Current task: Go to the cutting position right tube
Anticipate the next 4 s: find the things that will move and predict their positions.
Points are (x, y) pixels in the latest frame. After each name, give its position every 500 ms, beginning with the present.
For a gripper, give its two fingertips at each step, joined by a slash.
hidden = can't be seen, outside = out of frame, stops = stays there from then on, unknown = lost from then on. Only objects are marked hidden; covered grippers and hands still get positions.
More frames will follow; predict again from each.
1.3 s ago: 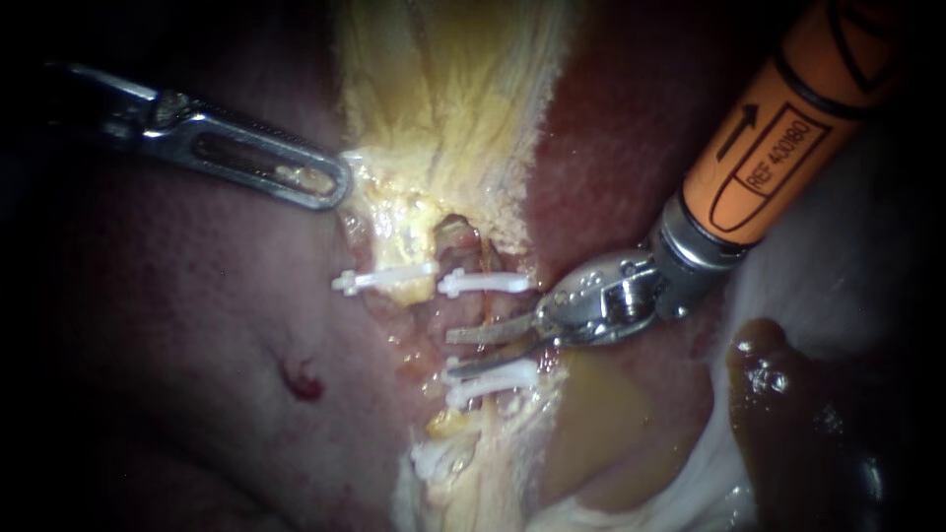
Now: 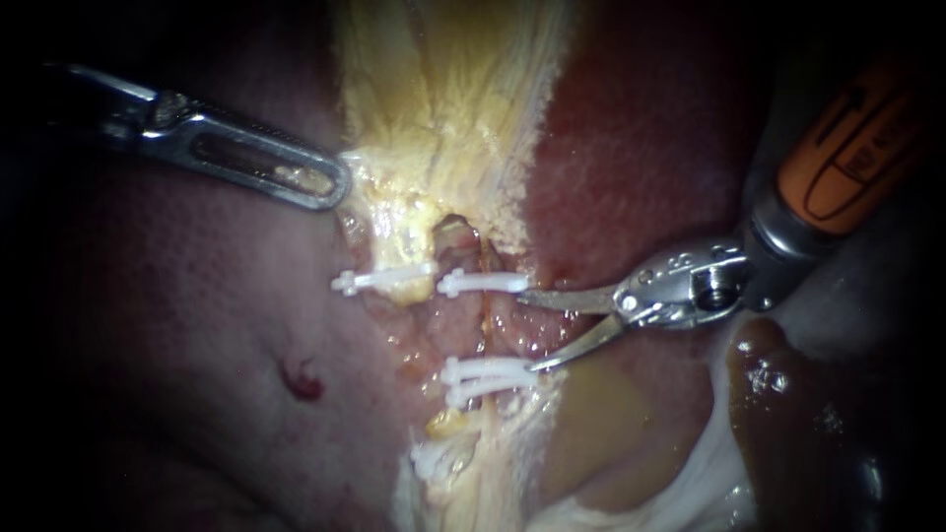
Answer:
right gripper: (517, 297)/(531, 369) (492, 299)/(503, 366) (458, 310)/(461, 380) (441, 310)/(447, 378) (423, 309)/(433, 375) (417, 306)/(421, 369) (418, 307)/(429, 374) (408, 327)/(436, 396) (406, 321)/(433, 390)

